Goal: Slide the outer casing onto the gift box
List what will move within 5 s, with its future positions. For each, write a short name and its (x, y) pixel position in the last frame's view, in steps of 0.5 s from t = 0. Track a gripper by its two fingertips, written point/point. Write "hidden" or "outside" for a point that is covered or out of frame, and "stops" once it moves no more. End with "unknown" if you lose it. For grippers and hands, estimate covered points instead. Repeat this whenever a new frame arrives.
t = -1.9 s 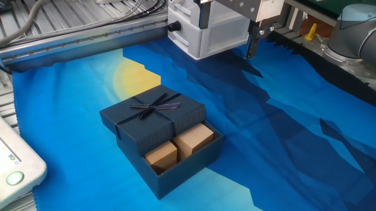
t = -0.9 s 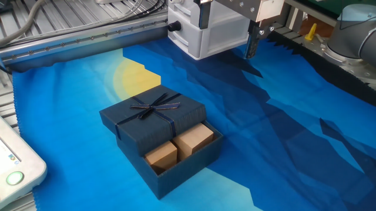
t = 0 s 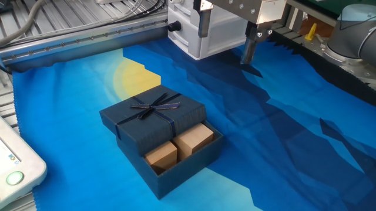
robot gripper: (203, 36)/(246, 63) (208, 40)/(240, 60) (215, 43)/(234, 55) (222, 46)/(227, 47) (225, 45)/(229, 47) (230, 44)/(234, 47) (230, 45)/(235, 48) (225, 50)/(229, 52) (194, 57)/(198, 59) (166, 53)/(171, 56) (158, 51)/(162, 54)

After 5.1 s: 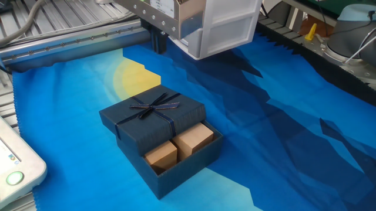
robot gripper: (157, 51)/(162, 53) (163, 59)/(166, 62) (150, 64)/(153, 66) (126, 71)/(128, 73) (110, 70)/(112, 72) (110, 66)/(113, 68) (118, 70)/(121, 72) (122, 77)/(125, 79) (126, 82)/(128, 84) (132, 83)/(135, 84) (130, 76)/(133, 77)

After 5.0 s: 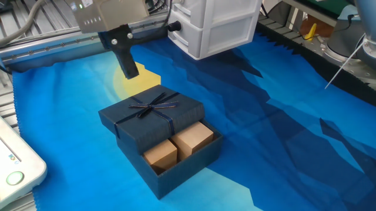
robot gripper: (130, 76)/(133, 77) (107, 60)/(110, 61) (99, 59)/(102, 60) (75, 68)/(78, 70) (85, 66)/(88, 67) (96, 61)/(99, 62) (98, 59)/(100, 61) (99, 61)/(103, 63) (109, 63)/(113, 64) (123, 56)/(127, 57) (123, 50)/(127, 51)

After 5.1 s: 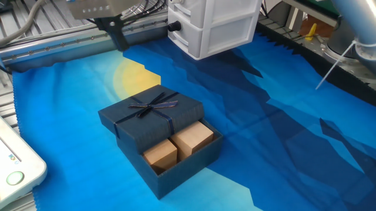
robot gripper: (121, 49)/(125, 50) (118, 59)/(122, 60) (115, 72)/(118, 73) (113, 79)/(115, 81) (112, 79)/(114, 80) (113, 72)/(116, 73) (112, 70)/(115, 72) (104, 68)/(107, 69) (99, 66)/(102, 68) (92, 64)/(95, 66) (96, 65)/(99, 66)

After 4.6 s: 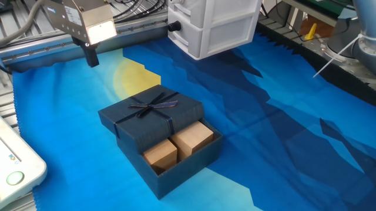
robot gripper: (92, 64)/(95, 66) (97, 65)/(100, 66) (101, 65)/(104, 66) (107, 64)/(110, 65) (111, 62)/(114, 64) (110, 62)/(113, 64) (107, 63)/(110, 65) (107, 77)/(110, 79) (107, 97)/(110, 99) (110, 97)/(113, 98) (116, 93)/(118, 95)

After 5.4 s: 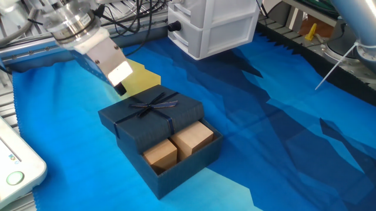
dark blue gift box lid with bow: (152, 117) (152, 117) (152, 117) (153, 118) (153, 118) (153, 118) (154, 120) (156, 121) (156, 121) (158, 123) (160, 125)
robot gripper: (121, 93)/(123, 94) (124, 97)/(126, 99) (125, 98)/(127, 100) (125, 97)/(127, 99) (122, 99)/(124, 101) (122, 100)/(124, 102) (123, 101)/(125, 103) (124, 101)/(126, 103) (124, 101)/(127, 103) stops

